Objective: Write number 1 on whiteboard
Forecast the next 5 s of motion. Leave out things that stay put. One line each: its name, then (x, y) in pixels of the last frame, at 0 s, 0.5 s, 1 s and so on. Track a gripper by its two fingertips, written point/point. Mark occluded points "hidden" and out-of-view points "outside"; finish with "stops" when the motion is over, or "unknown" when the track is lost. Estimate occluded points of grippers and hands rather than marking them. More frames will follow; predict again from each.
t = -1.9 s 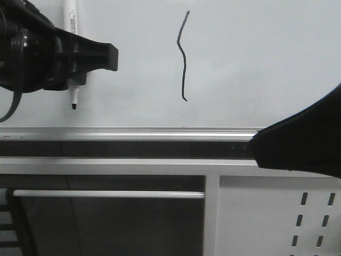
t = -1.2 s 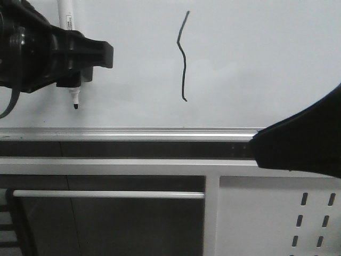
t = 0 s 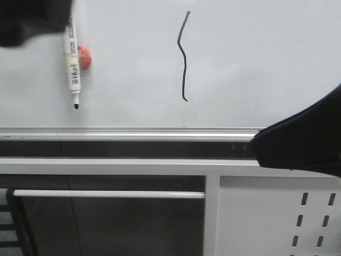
robot's left gripper: (32, 22)/(69, 29) outside outside outside outside (3, 0)/(3, 0) outside stops
robot's right gripper: (293, 153)/(293, 153) (297, 149)/(297, 149) outside stops

